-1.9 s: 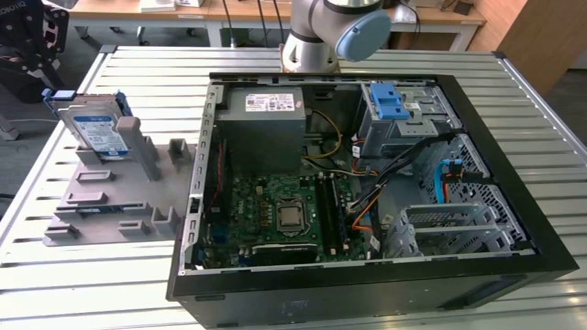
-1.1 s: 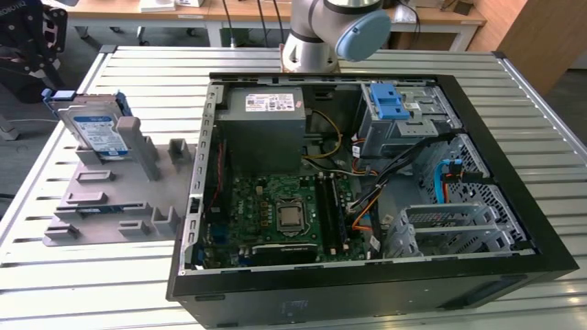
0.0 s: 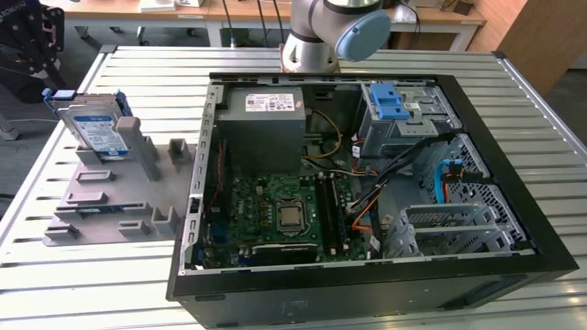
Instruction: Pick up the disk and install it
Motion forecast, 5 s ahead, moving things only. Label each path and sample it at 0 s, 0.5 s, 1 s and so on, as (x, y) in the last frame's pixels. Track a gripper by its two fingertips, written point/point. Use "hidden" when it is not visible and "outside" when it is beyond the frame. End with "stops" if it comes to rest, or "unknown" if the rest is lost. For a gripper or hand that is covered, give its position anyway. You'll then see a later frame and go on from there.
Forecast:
gripper: (61, 91)/(60, 91) (61, 91)/(60, 91) (61, 91)/(60, 91) (61, 91)/(61, 92) (62, 92)/(61, 92) (65, 88)/(57, 97) (68, 83)/(53, 100) (71, 78)/(48, 102) stops

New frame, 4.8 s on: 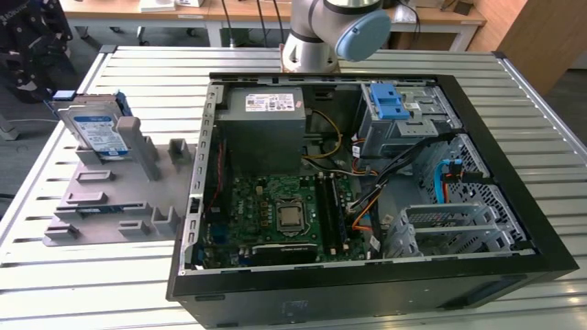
gripper: (71, 79)/(49, 103) (71, 80)/(49, 104) (70, 81)/(49, 105) (70, 84)/(50, 108) (71, 88)/(52, 112) (72, 89)/(55, 113) (72, 91)/(55, 115) (73, 94)/(58, 117) stops

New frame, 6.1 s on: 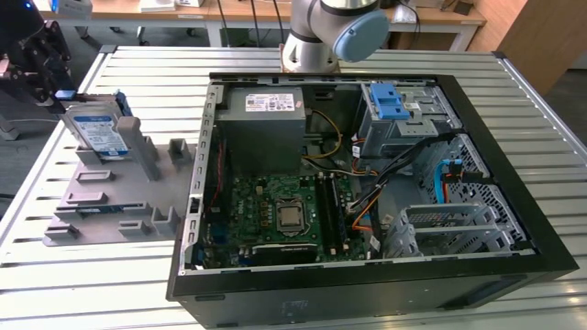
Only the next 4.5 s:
gripper: (73, 96)/(61, 117) (73, 97)/(62, 116) (73, 99)/(64, 116) (74, 101)/(65, 117) (74, 104)/(67, 117) (75, 106)/(69, 119) (77, 106)/(69, 122) stops

